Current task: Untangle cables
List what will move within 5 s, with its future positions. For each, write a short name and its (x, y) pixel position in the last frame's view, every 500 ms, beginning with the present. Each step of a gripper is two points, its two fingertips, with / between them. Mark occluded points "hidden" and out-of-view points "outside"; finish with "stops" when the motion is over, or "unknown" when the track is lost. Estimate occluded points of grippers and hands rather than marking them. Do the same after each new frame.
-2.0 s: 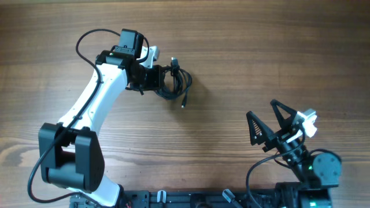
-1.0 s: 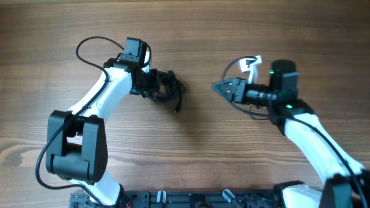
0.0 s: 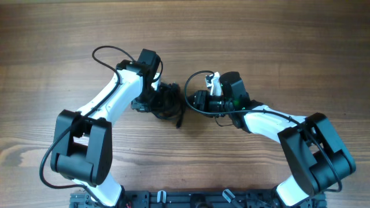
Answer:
robot's left gripper: (153, 111)/(157, 111) (140, 100)/(160, 100) (159, 83)/(164, 83) (172, 89)/(176, 89) (171, 91)/(174, 91) (169, 89)/(174, 90) (167, 88)/(174, 89) (167, 88)/(172, 89) (164, 90)/(173, 91) (166, 90)/(172, 91) (169, 94)/(169, 94)
robot's right gripper: (184, 102)/(191, 105) (188, 101)/(191, 102) (191, 100)/(196, 102) stops

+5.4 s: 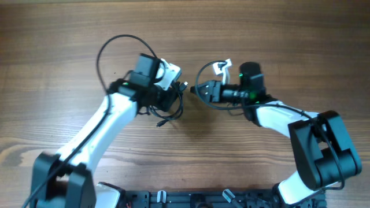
tangled black cable bundle: (168, 103) (172, 110) (174, 114) (172, 113) (171, 113) (172, 111) (176, 107) stops
robot's left gripper: (172, 96)/(172, 97) (181, 103)/(181, 103) (180, 121)/(180, 122) (181, 124)/(181, 125) (179, 120)/(180, 127) (178, 102)/(181, 107) (168, 103)/(184, 99) (176, 109)/(182, 106) (178, 110)/(180, 109) (180, 108)/(183, 105) (181, 111)/(184, 108)
robot's right gripper: (192, 89)/(196, 89) (198, 92)/(197, 89) (195, 97)/(195, 99) (182, 106)/(182, 106) (180, 103)/(180, 103) (183, 97)/(184, 97) (187, 95)/(188, 95) stops

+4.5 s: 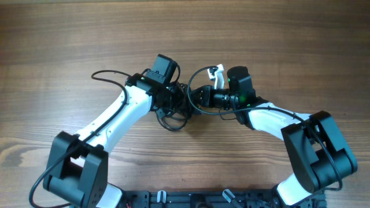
tangled black cable bundle: (176, 107) (176, 107) (177, 107) (177, 107) (177, 108) (178, 108) (179, 109) (180, 109) (179, 107) (175, 98) (175, 88)
robot's left gripper: (180, 108)/(183, 105) (181, 111)/(184, 108) (183, 111)/(186, 108) (183, 112)/(188, 108) (185, 113)/(189, 109) (187, 113)/(190, 109) (188, 112)/(191, 109) (190, 112)/(192, 110) (188, 111)/(188, 111) (178, 104)/(178, 103) (175, 92)/(175, 92)

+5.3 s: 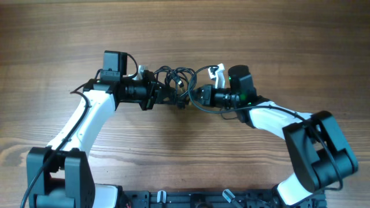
tangled black cable bundle: (175, 86) (175, 84) (171, 88) (169, 89) (169, 89) (173, 90) (176, 92) (182, 99) (188, 110) stops
robot's left gripper: (174, 91)/(174, 91) (166, 85)/(166, 85) (164, 86)/(164, 86) (163, 86)/(163, 86) (163, 86)/(163, 86) (171, 88)/(171, 88) (175, 91)/(175, 90) (168, 76)/(168, 76) (172, 84)/(172, 84) (167, 83)/(167, 83) (166, 84)/(166, 84)
robot's right gripper: (191, 95)/(191, 95) (193, 89)/(195, 89) (189, 91)/(191, 94) (189, 97)/(200, 109) (180, 94)/(188, 105) (179, 86)/(186, 97) (183, 89)/(184, 90) (191, 95)/(194, 96) (188, 88)/(204, 97) stops

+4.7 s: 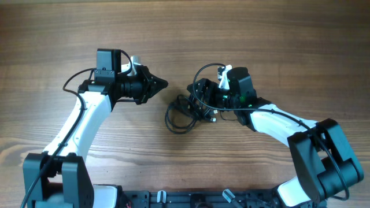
robot's left gripper: (166, 84)/(167, 83) (166, 84)/(166, 84) (166, 84)/(166, 84) (165, 86)/(165, 86) (169, 90)/(169, 90) (168, 101)/(168, 101) (173, 105)/(175, 103) (179, 113)/(182, 111) (182, 105)/(186, 102) (184, 107)/(188, 104) (188, 105)/(191, 102)
robot's right gripper: (188, 88)/(204, 97) (189, 88)/(204, 97) (189, 88)/(204, 97) (189, 88)/(204, 97) (188, 86)/(204, 94) (195, 90)/(199, 93) stops

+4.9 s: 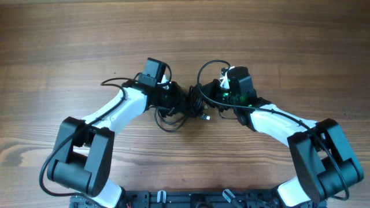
tangled black cable bundle: (183, 108) (183, 108) (183, 108) (183, 108) (184, 109) (184, 107) (181, 101) (181, 95) (183, 97) (188, 99) (189, 99)
robot's left gripper: (189, 106)/(191, 104) (190, 107)/(193, 103) (190, 108)/(194, 102) (190, 106)/(194, 100) (193, 107)/(195, 106) (194, 106)/(194, 106) (192, 97)/(192, 97) (184, 92)/(184, 92) (163, 79)/(163, 79) (157, 76)/(157, 76) (175, 107)/(182, 99)
robot's right gripper: (196, 91)/(196, 91) (196, 91)/(196, 91) (196, 91)/(196, 91) (196, 90)/(196, 91) (196, 91)/(197, 92) (196, 91)/(197, 92) (196, 87)/(197, 88) (201, 90)/(202, 90) (211, 95)/(211, 96) stops

